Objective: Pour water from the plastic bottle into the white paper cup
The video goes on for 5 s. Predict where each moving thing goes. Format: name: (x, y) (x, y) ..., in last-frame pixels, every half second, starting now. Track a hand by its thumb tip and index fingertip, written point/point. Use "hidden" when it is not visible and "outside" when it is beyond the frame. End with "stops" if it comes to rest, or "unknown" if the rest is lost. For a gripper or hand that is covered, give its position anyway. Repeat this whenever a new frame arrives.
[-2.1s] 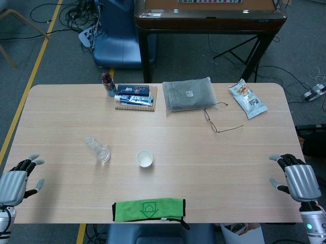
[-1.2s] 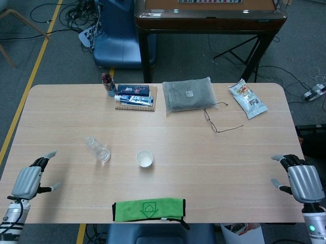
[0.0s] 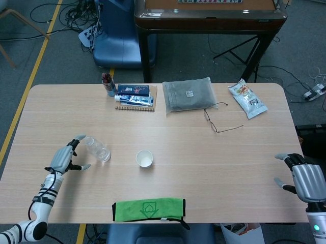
clear plastic bottle: (98, 149) (98, 149) (99, 150) (103, 150) (106, 150) (107, 150) (108, 153) (110, 152) (112, 152) (115, 151) (117, 152)
left robot hand: (90, 165)/(86, 136) (101, 163)/(95, 134) (104, 161)/(98, 132) (109, 161)/(103, 132) (112, 160)/(109, 135) (113, 159)/(111, 143) (115, 160)/(113, 146) (117, 162)/(116, 146) (114, 162)/(116, 146) (111, 161)/(117, 147) (110, 159)/(120, 148)

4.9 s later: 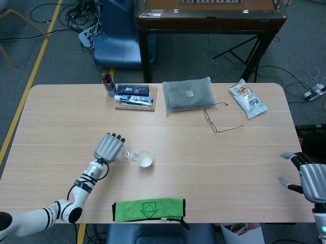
clear plastic bottle: (117, 152) (115, 150) (112, 147) (112, 147) (113, 147) (114, 146) (114, 146) (114, 146) (114, 146) (115, 147) (116, 149)
left robot hand: (110, 160)/(120, 148) (108, 158)/(119, 147) (106, 156)/(117, 145) (106, 155)/(117, 146) (107, 154)/(118, 145) (108, 154)/(119, 145) (109, 153)/(119, 145) (109, 153)/(119, 145) (108, 153)/(119, 145) (110, 154)/(121, 145) (114, 157)/(121, 145)

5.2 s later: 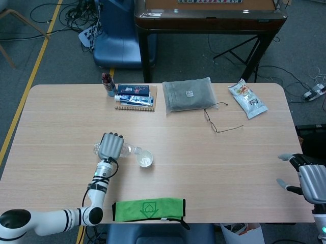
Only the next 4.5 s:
clear plastic bottle: (117, 149) (108, 142) (92, 139) (81, 142) (78, 146) stops
left robot hand: (115, 158)/(121, 144) (112, 150)/(109, 136) (102, 144)/(93, 130) (91, 146)/(81, 133) (88, 150)/(77, 137) (86, 151)/(71, 132) (83, 155)/(67, 130) (73, 163)/(59, 135) (61, 175)/(53, 150) (51, 189)/(50, 168)
right robot hand: (277, 179)/(278, 157) (275, 180)/(276, 157) (274, 181)/(274, 158) (273, 181)/(273, 159) stops

